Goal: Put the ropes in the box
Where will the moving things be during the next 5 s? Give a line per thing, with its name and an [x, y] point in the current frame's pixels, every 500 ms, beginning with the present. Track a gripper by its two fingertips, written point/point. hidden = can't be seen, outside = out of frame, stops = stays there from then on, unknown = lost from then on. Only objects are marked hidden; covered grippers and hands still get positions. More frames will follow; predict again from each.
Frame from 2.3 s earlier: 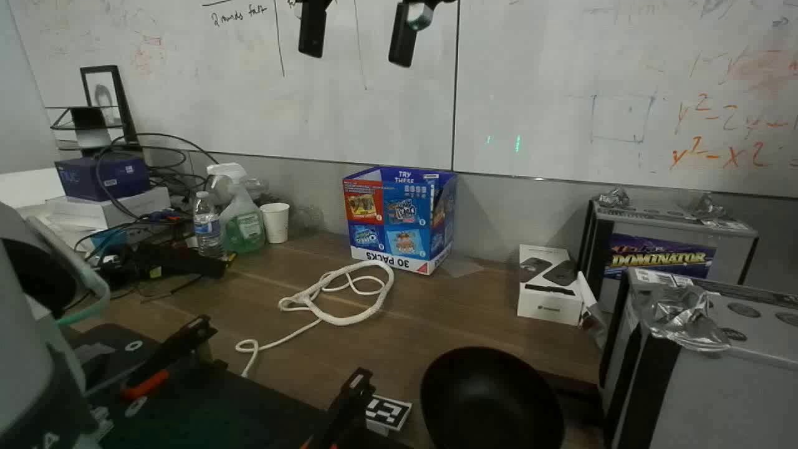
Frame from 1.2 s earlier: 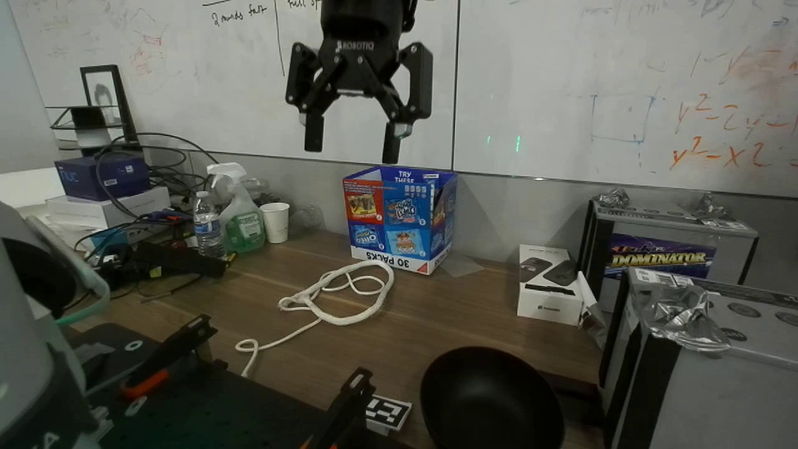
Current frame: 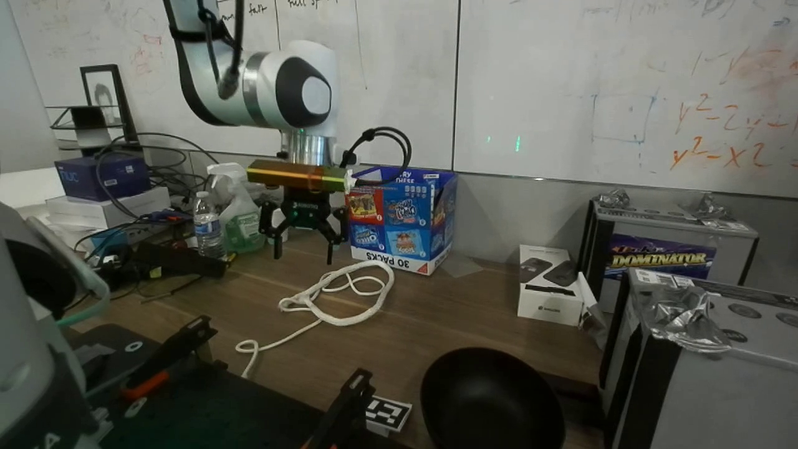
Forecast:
gripper: [329, 260]/[281, 256] [350, 267]/[309, 263] [358, 280]/[320, 276] [357, 278]/[321, 273] [357, 281]/[322, 276] [357, 284]/[321, 279] [352, 283]/[316, 278] [346, 284]/[310, 280] [340, 292]/[304, 290] stops

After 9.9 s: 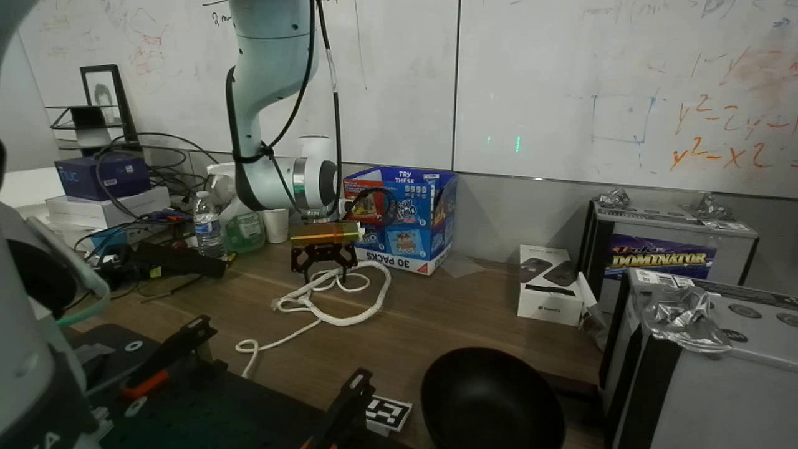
thick white rope: [338, 293] [341, 293] [349, 284] [356, 274] [364, 257] [372, 221] [377, 182] [395, 170] [405, 177] [398, 191] [389, 205]
thin white rope: [305, 321] [305, 319] [313, 308] [322, 297] [333, 277] [354, 237] [368, 203] [385, 196] [393, 208] [391, 226] [389, 246]
gripper: [343, 280]/[310, 285] [338, 283]/[325, 284] [344, 283]/[338, 284] [364, 251]/[359, 252] [371, 199]/[366, 201] [377, 147]/[373, 149] [384, 108]/[380, 111] [410, 92]/[406, 95] [427, 112]/[424, 114] [421, 154]/[418, 155] [414, 192]/[410, 193]

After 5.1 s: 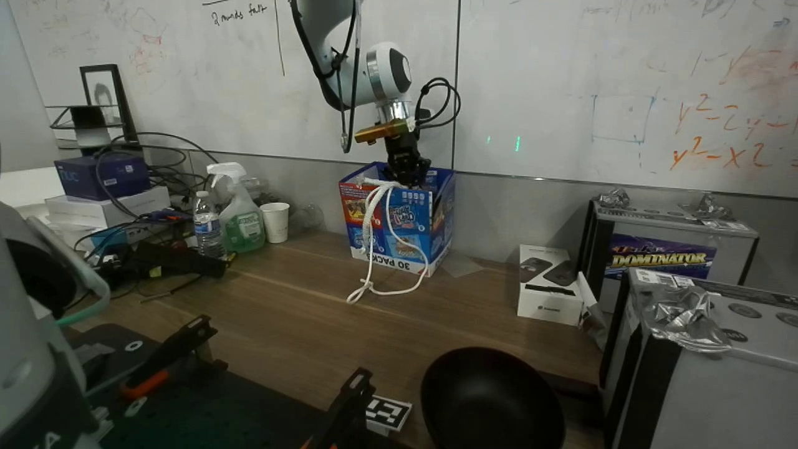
thick white rope: [387, 208] [381, 216] [390, 213] [398, 211] stops
gripper: [415, 201]/[410, 201] [417, 216]/[413, 217] [419, 208]/[414, 209] [409, 216]/[405, 215] [400, 227]/[396, 226] [402, 227]/[392, 225] [409, 222]/[382, 217] [410, 184]/[380, 180] [413, 151]/[380, 150] [409, 142]/[372, 141] [402, 193]/[362, 190]

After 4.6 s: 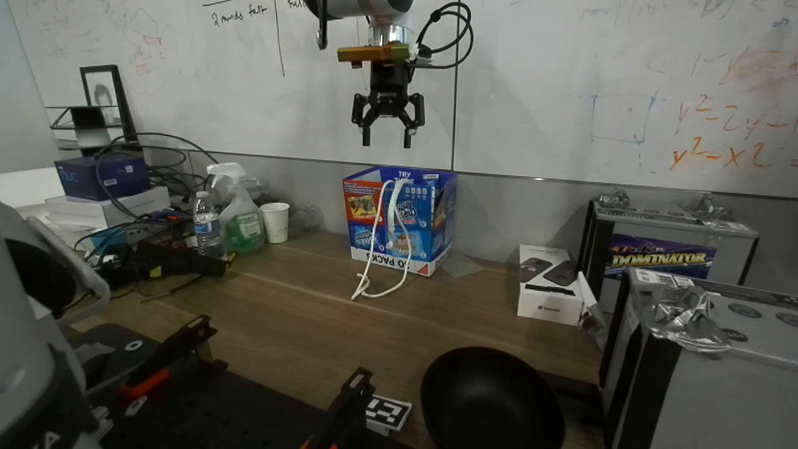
gripper: [406, 147]/[369, 146] [402, 208]/[360, 204] [395, 249]/[352, 244] [381, 270]/[340, 264] [386, 283]/[347, 275] [385, 292]/[348, 284] [381, 296]/[345, 287] [381, 295]/[345, 287] [383, 293]/[347, 285] [383, 292]/[349, 285] [378, 293]/[363, 290]

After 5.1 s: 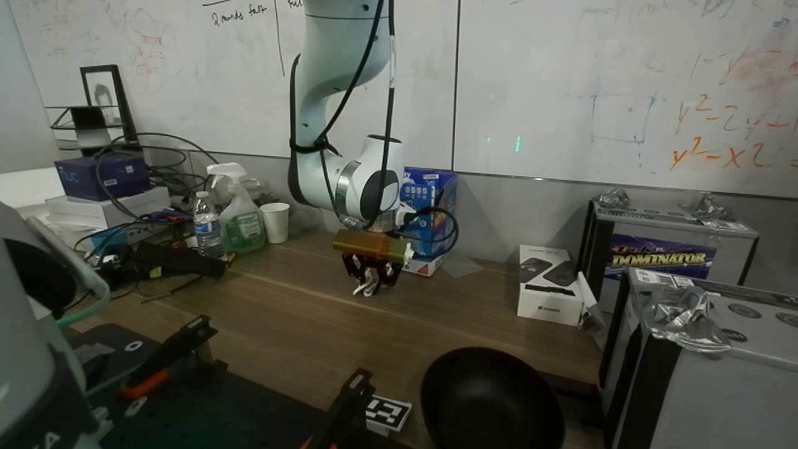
thin white rope: [378, 247] [377, 245] [380, 226] [379, 204] [378, 186] [382, 179] [387, 180] [394, 187] [398, 192] [399, 200] hidden
gripper: [376, 292]/[363, 290] [370, 289]/[364, 288] [375, 238]/[370, 237] [382, 176]/[376, 175] [381, 145]/[376, 145] [394, 126]/[389, 126] [416, 159]/[411, 160] [432, 182]/[427, 183] [438, 185]/[430, 186] [449, 175]/[424, 178] [450, 162]/[420, 168]

